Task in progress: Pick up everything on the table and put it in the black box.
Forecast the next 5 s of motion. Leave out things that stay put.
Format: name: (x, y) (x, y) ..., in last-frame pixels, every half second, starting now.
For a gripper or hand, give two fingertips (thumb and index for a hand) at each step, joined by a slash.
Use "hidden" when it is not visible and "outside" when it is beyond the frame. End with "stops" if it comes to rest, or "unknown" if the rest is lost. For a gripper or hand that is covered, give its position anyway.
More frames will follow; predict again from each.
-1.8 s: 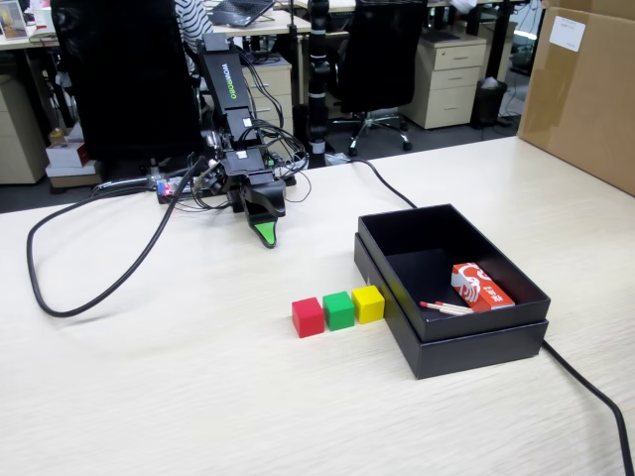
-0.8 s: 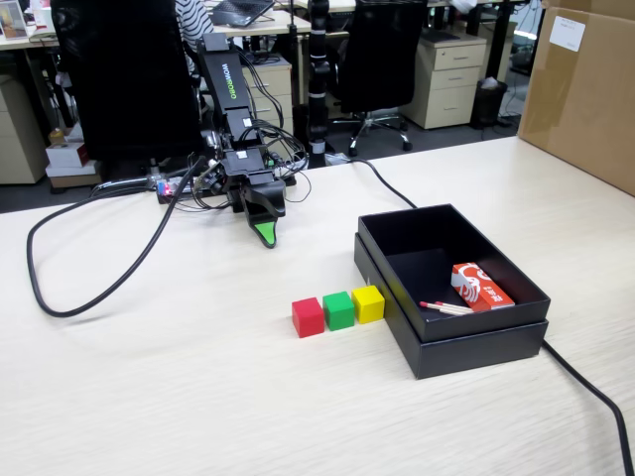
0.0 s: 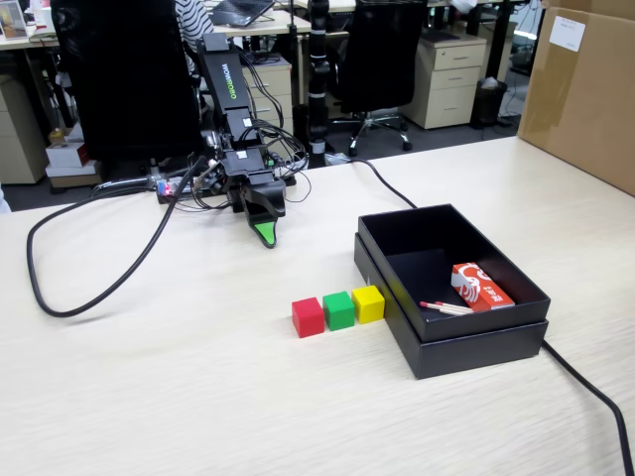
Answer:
yellow cube: (368, 304) (368, 304) (368, 304) (368, 304) (368, 304) (368, 304) (368, 304) (368, 301) (381, 245) (394, 189) (417, 241)
black robot gripper: (271, 247)/(279, 218) (271, 247)/(279, 218) (271, 246)/(282, 220) (297, 218)/(313, 206) (330, 256)/(351, 266) (348, 281)/(369, 296) (357, 302)/(377, 322) (361, 302)/(369, 320) (372, 253)/(384, 262) (383, 203)/(400, 203) (407, 250)/(425, 253)

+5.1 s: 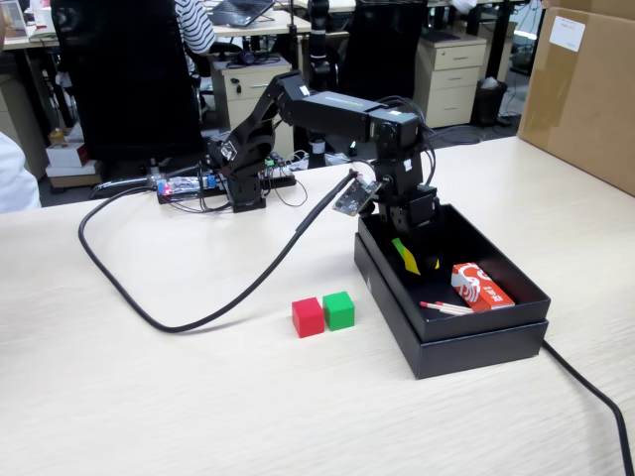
yellow cube: (422, 257) (429, 282) (429, 282) (429, 282) (429, 282) (429, 282) (429, 282) (431, 284) (438, 290) stops
green cube: (338, 310) (338, 310) (338, 310) (338, 310) (345, 290) (377, 218) (418, 227) (409, 262) stops
black robot gripper: (413, 264)/(431, 269) (405, 242)/(440, 236) (332, 262)/(349, 272) (333, 296)/(345, 312) (338, 291)/(344, 301) (367, 223)/(380, 226) (408, 228)/(428, 234) (397, 246)/(421, 251) (359, 214)/(382, 207) (302, 296)/(306, 313) (314, 311)/(323, 334)
passerby's hand: outside outside outside outside outside outside outside outside outside (356, 77)/(348, 86) (487, 102)/(478, 106)

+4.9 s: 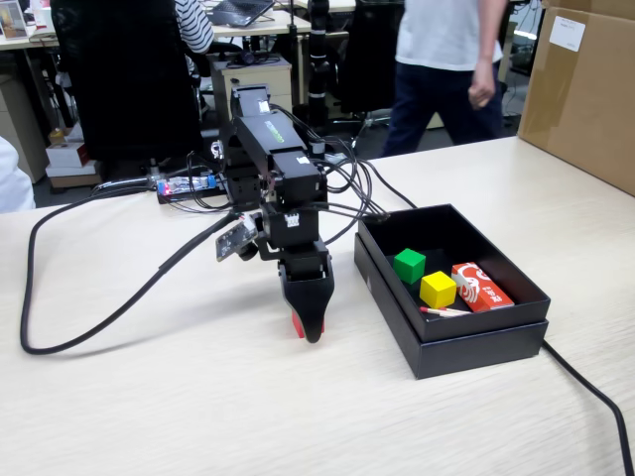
red cube: (308, 317) (353, 284) (398, 251) (413, 255) (408, 268) (409, 295) stops
black robot gripper: (306, 317)/(314, 342) (348, 286)/(362, 303) (391, 255)/(410, 264) (405, 261)/(428, 269) (401, 273)/(421, 283) (404, 255)/(443, 250) (333, 219)/(355, 207) (273, 197)/(281, 180) (261, 225)/(265, 209) (263, 238)/(268, 215) (264, 249)/(270, 220)

